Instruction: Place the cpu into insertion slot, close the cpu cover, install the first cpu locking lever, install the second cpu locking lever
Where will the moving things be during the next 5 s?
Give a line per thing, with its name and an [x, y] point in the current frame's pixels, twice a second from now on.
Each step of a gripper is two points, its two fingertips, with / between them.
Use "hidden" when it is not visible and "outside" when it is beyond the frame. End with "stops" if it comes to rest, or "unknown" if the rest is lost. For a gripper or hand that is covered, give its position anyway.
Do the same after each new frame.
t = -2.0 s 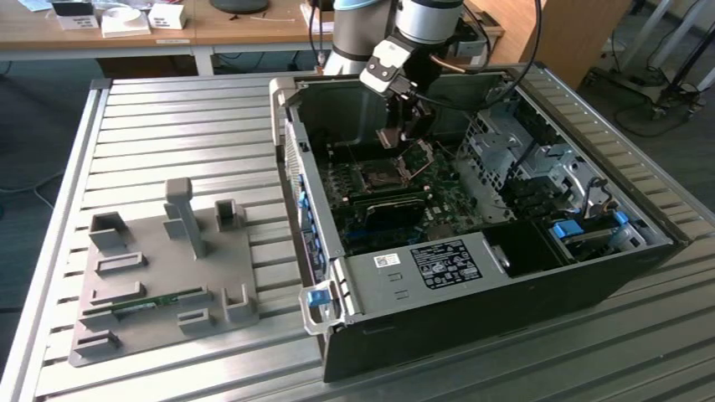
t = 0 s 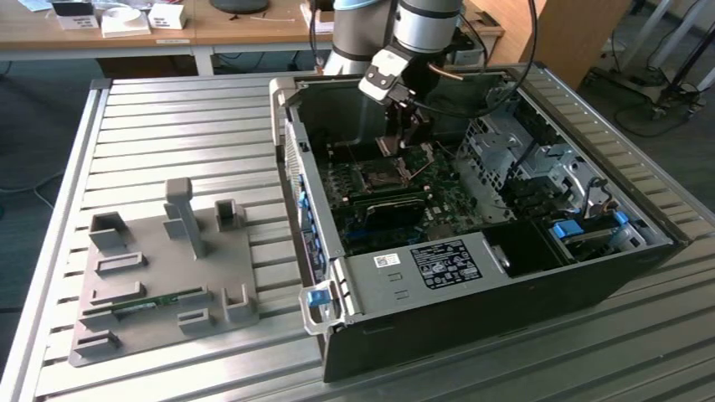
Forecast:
square silver CPU: [389, 146] [388, 149] [387, 151] [386, 153] [385, 155] [385, 157] [384, 159] stops
gripper: [403, 155]/[394, 138] [402, 159]/[393, 141] [401, 159]/[391, 142] [400, 162]/[391, 144] [399, 165]/[390, 147] [399, 165]/[390, 148] [398, 168]/[389, 150] stops

